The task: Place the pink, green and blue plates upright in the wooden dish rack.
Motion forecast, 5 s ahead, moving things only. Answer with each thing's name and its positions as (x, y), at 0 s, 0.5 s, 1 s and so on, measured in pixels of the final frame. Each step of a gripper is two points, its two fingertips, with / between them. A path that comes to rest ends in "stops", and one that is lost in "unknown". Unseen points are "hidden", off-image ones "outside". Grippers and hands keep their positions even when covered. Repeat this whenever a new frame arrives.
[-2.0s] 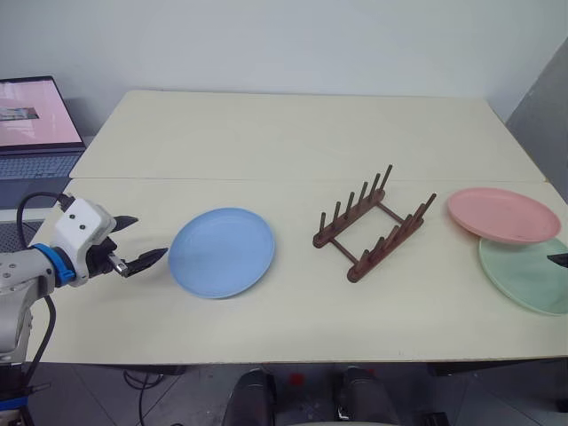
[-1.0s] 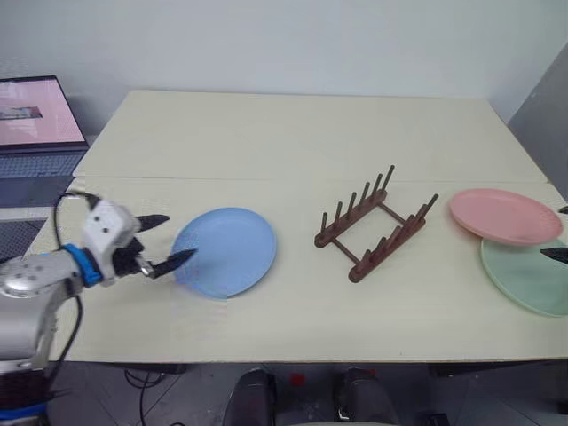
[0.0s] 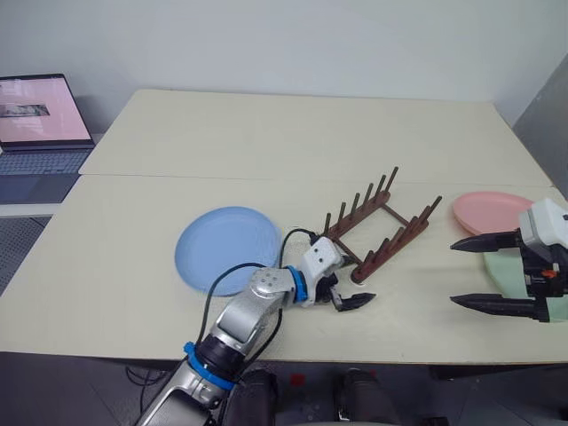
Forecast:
wooden dish rack: (378, 229) (385, 226) (393, 227) (402, 232) (411, 237) (416, 240) (416, 239) (416, 230) (411, 213) (410, 209) (410, 209)
left gripper: (359, 261)/(376, 295) (364, 261)/(376, 279) (357, 258)/(362, 271) (349, 248)/(353, 272) (340, 238)/(344, 273) (340, 247)/(342, 283) (374, 288)/(376, 293) (378, 261)/(380, 265) (369, 239)/(371, 244) (358, 224)/(362, 240) (335, 200)/(344, 244)
right gripper: (450, 248)/(450, 298) (449, 249)/(449, 300) (456, 251)/(453, 301) (461, 257)/(457, 308) (467, 264)/(461, 315) (468, 270)/(461, 310) (461, 283)/(460, 287) (445, 267)/(444, 271) (436, 248)/(435, 251) (447, 235)/(442, 248) (481, 211)/(468, 250)

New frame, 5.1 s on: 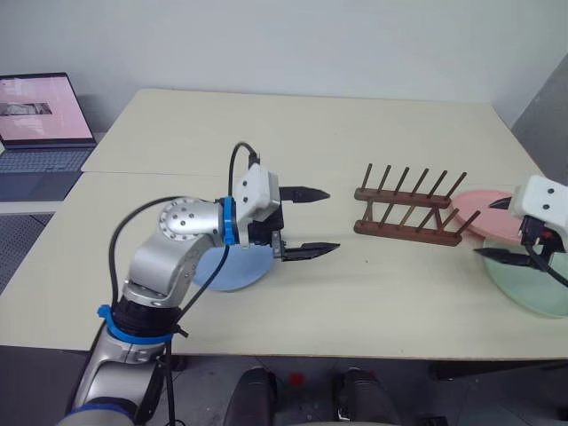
pink plate: (507, 217) (504, 215) (509, 211) (503, 147) (486, 123) (472, 152) (471, 168) (471, 183) stops
green plate: (533, 267) (533, 267) (533, 267) (533, 267) (533, 267) (533, 267) (533, 267) (533, 267) (533, 267) (534, 266) (546, 220)
left gripper: (330, 195)/(341, 245) (349, 199)/(352, 255) (352, 197)/(358, 252) (348, 183)/(355, 240) (351, 176)/(357, 235) (361, 181)/(364, 241) (365, 183)/(368, 244) (368, 193)/(370, 253) (380, 223)/(375, 286) (396, 232)/(387, 297) (384, 225)/(377, 289)
right gripper: (488, 206)/(473, 250) (496, 213)/(479, 248) (496, 229)/(491, 237) (496, 166)/(492, 171) (490, 132)/(486, 135) (483, 148)/(479, 150) (502, 144)/(500, 151) (529, 158)/(525, 175) (527, 246)/(497, 274) (499, 263)/(478, 278) (521, 234)/(514, 241)

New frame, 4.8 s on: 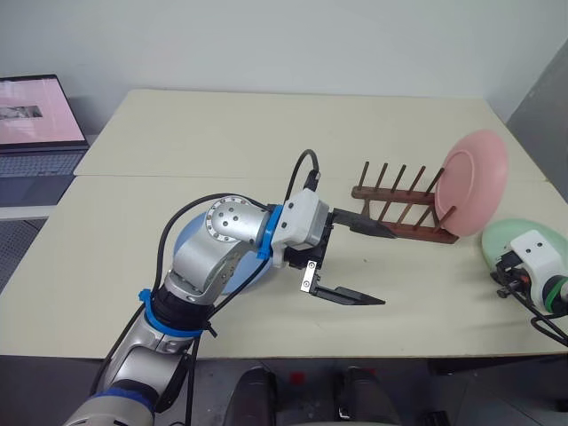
green plate: (534, 264) (564, 153) (474, 31) (458, 82) (443, 132) (431, 173) (430, 178) stops
blue plate: (225, 250) (225, 250) (225, 250) (225, 250) (225, 250) (225, 250) (225, 250) (225, 250) (225, 250) (226, 250) (243, 236)
left gripper: (397, 237)/(386, 303) (366, 208)/(364, 269) (344, 191)/(348, 248) (347, 191)/(351, 250) (350, 191)/(353, 251) (355, 185)/(361, 242) (345, 162)/(362, 212) (298, 155)/(323, 196) (226, 208)/(229, 241) (197, 247)/(192, 265) (206, 238)/(204, 246)
right gripper: (498, 267)/(490, 274) (556, 184)/(550, 190) (490, 35)/(459, 42) (471, 75)/(449, 80) (452, 114)/(439, 117) (463, 133)/(438, 135) (481, 118)/(442, 141) (450, 120)/(422, 162) (392, 158)/(386, 210) (356, 185)/(362, 243) (348, 190)/(354, 248)

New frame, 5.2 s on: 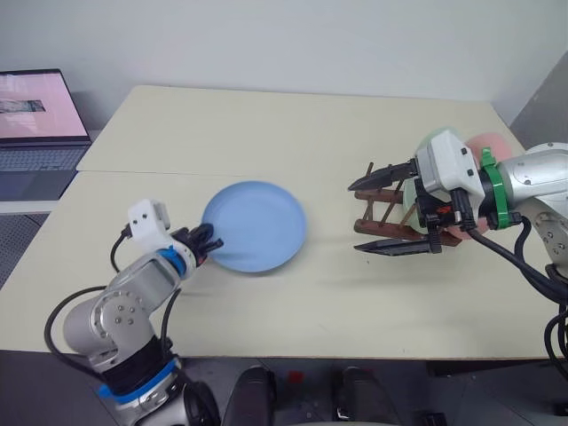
green plate: (430, 178) (430, 178) (430, 178) (430, 178) (430, 178) (430, 178) (430, 178) (433, 178) (442, 180) stops
blue plate: (254, 226) (304, 137) (318, 128) (319, 127) (329, 94) (361, 72) (391, 119) (389, 150) (385, 171) stops
left gripper: (211, 226)/(210, 233) (257, 139)/(256, 146) (272, 130)/(272, 137) (273, 121)/(269, 131) (269, 129)/(272, 151) (282, 161)/(299, 198) (309, 170)/(321, 213) (312, 173)/(318, 220) (309, 169)/(317, 216) (306, 184)/(315, 229) (311, 189)/(320, 235)
right gripper: (347, 188)/(353, 247) (337, 158)/(335, 212) (339, 149)/(342, 182) (338, 167)/(341, 173) (346, 144)/(344, 151) (370, 119)/(362, 125) (390, 138)/(384, 140) (394, 152)/(383, 155) (427, 129)/(398, 143) (491, 131)/(453, 170) (487, 150)/(463, 176)

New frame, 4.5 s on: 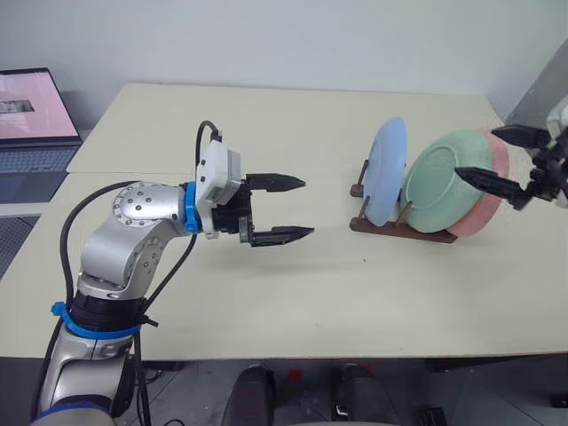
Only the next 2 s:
green plate: (446, 181) (445, 181) (444, 180) (439, 179) (427, 177)
left gripper: (306, 184)/(315, 229) (311, 189)/(320, 235) (316, 194)/(324, 241) stops
right gripper: (491, 131)/(453, 170) (487, 150)/(463, 176) (483, 170)/(473, 182) (475, 179)/(473, 184) (465, 176)/(462, 179)

